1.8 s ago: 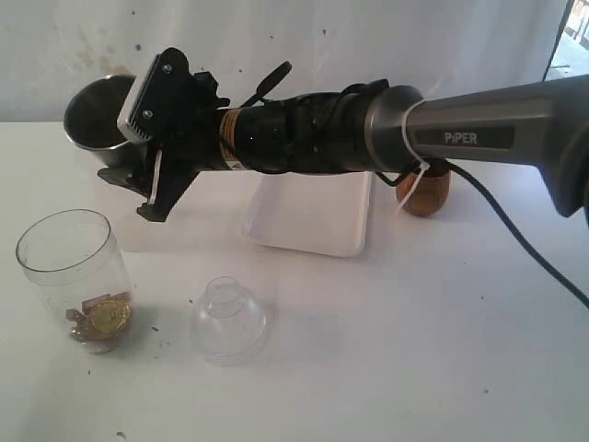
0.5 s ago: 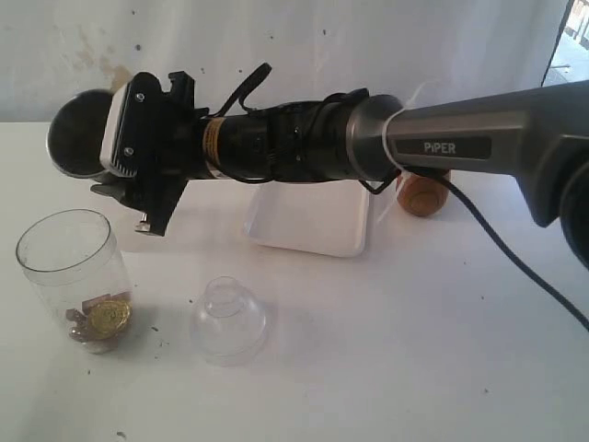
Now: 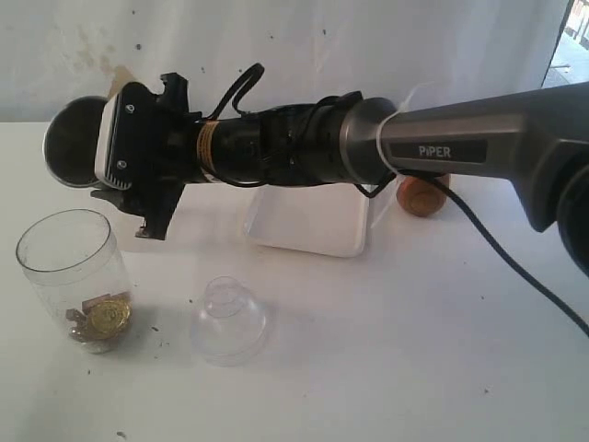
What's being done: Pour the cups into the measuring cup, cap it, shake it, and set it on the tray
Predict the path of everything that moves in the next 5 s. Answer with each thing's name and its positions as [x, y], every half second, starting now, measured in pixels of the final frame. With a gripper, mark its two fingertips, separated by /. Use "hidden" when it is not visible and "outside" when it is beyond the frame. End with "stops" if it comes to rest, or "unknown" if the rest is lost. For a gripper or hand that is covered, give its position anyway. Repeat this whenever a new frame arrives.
stainless steel cup: [105, 147] [105, 147] [100, 142] [100, 141] [93, 137] [96, 136] [102, 136] [100, 135] [99, 130] [102, 129] [124, 122]
robot's right gripper: [96, 189]/[107, 123] [98, 189]/[106, 123] [97, 180]/[101, 112] [103, 175]/[100, 107] [98, 170]/[88, 102] [104, 170]/[91, 102] [116, 168]/[99, 102] [116, 168]/[96, 104] [116, 164]/[95, 99] [109, 165]/[102, 98] [98, 147]/[141, 103]

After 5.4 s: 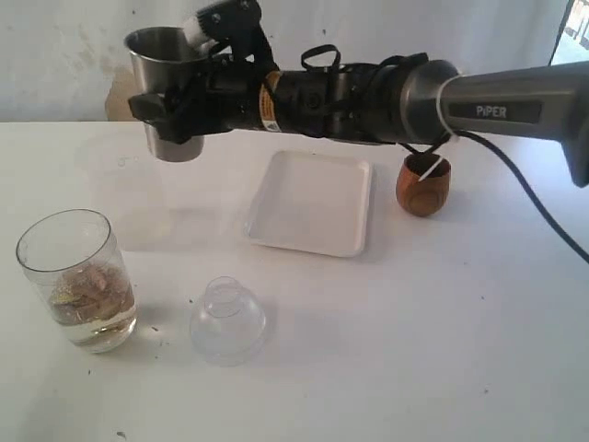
stainless steel cup: [169, 94] [182, 138] [195, 183] [199, 203] [190, 209] stops
robot's right gripper: [133, 105]/[178, 83] [158, 178]/[193, 142] [175, 214]/[206, 178] [179, 226]/[210, 191] [164, 230]/[196, 196] [165, 232]/[197, 197] [165, 234]/[203, 195] [164, 225]/[203, 186] [173, 241]/[214, 196] [175, 236]/[217, 191] [193, 239]/[235, 195]

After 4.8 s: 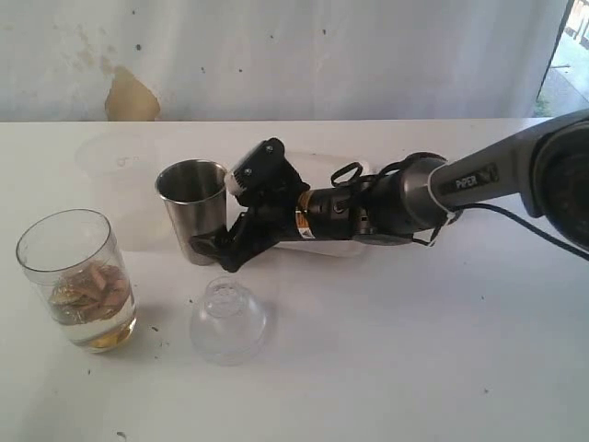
robot's right gripper: [193, 244]/[234, 201] [206, 254]/[247, 209] [185, 201]/[238, 158] [195, 234]/[236, 204] [186, 221]/[187, 220] [348, 118]/[348, 118] [265, 246]/[265, 246] [213, 274]/[217, 270] [199, 304]/[231, 276] [201, 299]/[236, 267] [194, 296]/[239, 260]

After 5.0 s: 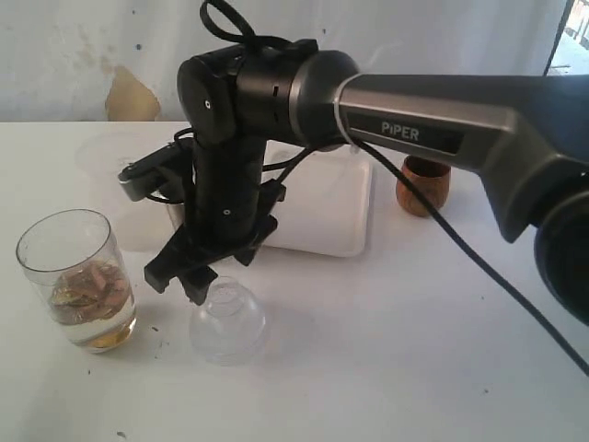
clear domed lid: [228, 321] [228, 321] [197, 300] [145, 263] [93, 227] [68, 212] [61, 210] [52, 214] [53, 218] [60, 215] [67, 216]
robot's right gripper: [194, 296]/[239, 260] [208, 317]/[247, 285] [212, 315]/[242, 291] [127, 199]/[175, 180] [60, 190]/[113, 174] [51, 202]/[103, 186] [40, 197]/[93, 182] [31, 212]/[84, 196] [23, 193]/[77, 177] [17, 151]/[76, 135] [51, 202]/[105, 182]

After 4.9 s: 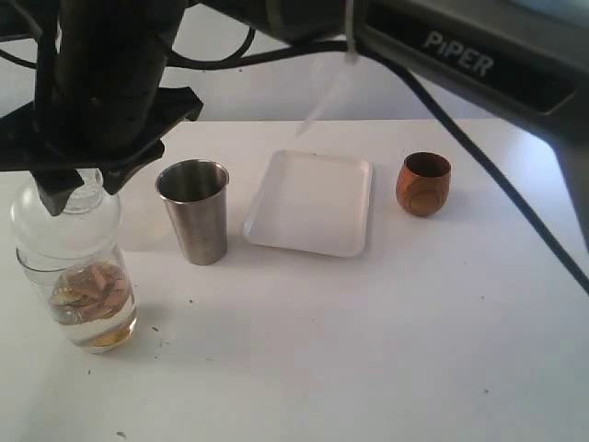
clear domed lid: [66, 213] [71, 227] [62, 224] [57, 224] [54, 225] [57, 229] [58, 231] [56, 225] stops
robot's right gripper: [48, 204]/[103, 185] [54, 218]/[107, 198] [42, 211]/[94, 192] [39, 213]/[90, 195] [31, 207]/[81, 190] [34, 214]/[84, 197] [32, 223]/[91, 201] [21, 204]/[82, 183] [12, 196]/[78, 175] [62, 104]/[66, 103] [108, 5]/[108, 5]

